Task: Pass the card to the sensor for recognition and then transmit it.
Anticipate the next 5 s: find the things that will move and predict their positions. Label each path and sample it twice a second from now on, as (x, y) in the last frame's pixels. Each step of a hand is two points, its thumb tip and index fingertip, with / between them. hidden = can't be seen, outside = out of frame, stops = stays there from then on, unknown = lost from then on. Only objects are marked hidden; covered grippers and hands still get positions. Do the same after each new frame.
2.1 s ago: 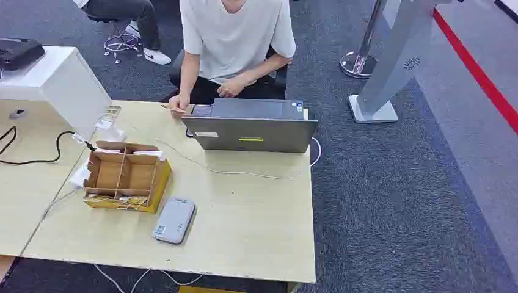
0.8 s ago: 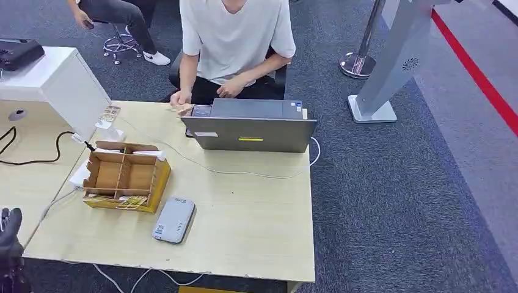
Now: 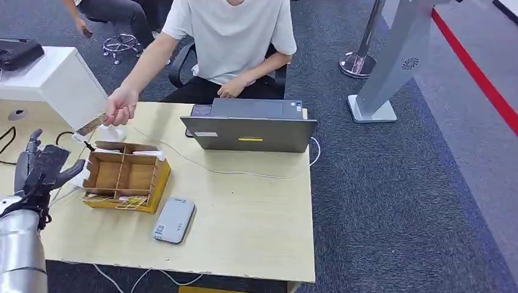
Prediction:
yellow patterned card: (91, 125) (87, 133) (105, 116) (123, 100) (146, 112) (169, 176) (159, 225) (169, 227) (175, 221) hidden (96, 101)
robot hand: (83, 162)/(40, 131) (78, 146)/(55, 97) (97, 127)/(81, 94) (116, 108)/(107, 90) (146, 116)/(146, 108) (163, 181)/(161, 176) (158, 229)/(156, 220) (165, 231)/(163, 222) (160, 213)/(158, 204) (107, 138)/(103, 129) (81, 109)/(74, 91)
human hand on the left: (108, 118)/(106, 124) (96, 124)/(100, 130) (124, 119)/(123, 124) (152, 114)/(147, 118) (171, 114)/(163, 116) (170, 110)/(163, 113) (185, 107)/(182, 113) (182, 107)/(181, 113) (175, 110)/(176, 116) (117, 109)/(127, 120) (85, 91)/(82, 102)
bystander's hand: (88, 31)/(85, 36) (100, 28)/(96, 34) (100, 28)/(97, 35) (101, 29)/(98, 35) (100, 29)/(97, 36) (101, 31)/(98, 37) (104, 29)/(100, 36) stops

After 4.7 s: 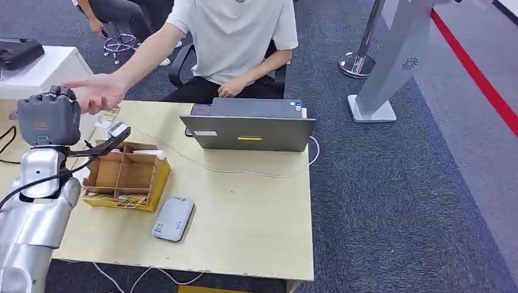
yellow patterned card: hidden (96, 101) (149, 117) stops
yellow patterned card: (133, 201) (133, 201) (133, 201) (133, 201) (133, 201) (133, 201) (133, 201) (133, 201) (133, 201) (133, 202) (132, 182)
robot hand: (79, 105)/(73, 95) (83, 112)/(75, 89) (127, 202)/(124, 159) (124, 226)/(122, 180) (128, 216)/(127, 171) (132, 213)/(131, 168) (132, 216)/(130, 171) (128, 213)/(126, 178) (127, 209)/(123, 192) (128, 206)/(126, 195) (126, 187)/(125, 178)
human hand on the left: (64, 84)/(80, 105) (100, 96)/(83, 100) (152, 111)/(140, 113) (149, 115)/(142, 118) (169, 109)/(166, 115) (182, 105)/(180, 112) (182, 104)/(182, 111) (179, 103)/(179, 111) (176, 103)/(175, 110) (175, 104)/(174, 111) (169, 105)/(168, 111)
human hand on the right: (219, 90)/(220, 96) (218, 88)/(219, 96) (215, 88)/(218, 96) (216, 88)/(218, 96) (217, 88)/(219, 96) (217, 89)/(219, 96) (216, 89)/(219, 96) (216, 90)/(219, 96) (214, 82)/(217, 88) (209, 60)/(215, 67) (219, 70)/(225, 76)

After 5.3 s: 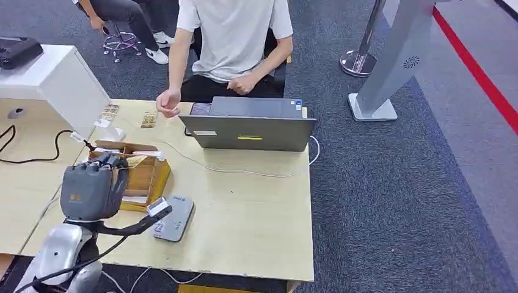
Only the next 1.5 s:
yellow patterned card: (131, 163) (118, 91) (124, 87) (165, 112)
robot hand: (125, 170)/(123, 162) (113, 102)/(110, 93) (104, 107)/(97, 76) (65, 163)/(28, 117)
human hand on the left: (163, 105)/(162, 112) (104, 85)/(112, 90) (126, 84)/(108, 86) (164, 108)/(151, 109)

